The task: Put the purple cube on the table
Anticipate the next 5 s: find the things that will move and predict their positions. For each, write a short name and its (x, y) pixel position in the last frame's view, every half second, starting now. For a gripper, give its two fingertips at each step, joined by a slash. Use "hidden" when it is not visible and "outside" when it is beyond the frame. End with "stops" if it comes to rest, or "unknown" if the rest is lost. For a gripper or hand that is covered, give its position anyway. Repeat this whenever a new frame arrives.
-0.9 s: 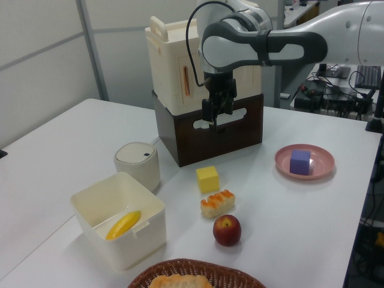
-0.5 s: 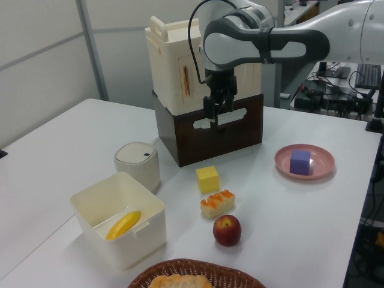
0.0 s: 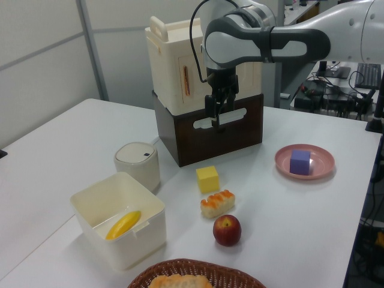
purple cube: (300, 163) (300, 163) (300, 163) (300, 163) (300, 163) (300, 163) (301, 162) (297, 151) (268, 155) (242, 180) (237, 185)
gripper: (230, 111)/(216, 126) (232, 110)/(219, 125) (260, 110)/(252, 124) (288, 123)/(284, 134) (298, 136)/(296, 149) (301, 144)/(299, 157) (302, 153)/(301, 161) (298, 144)/(297, 151) (271, 147)/(266, 155) (252, 149)/(242, 163) (242, 125)/(232, 141)

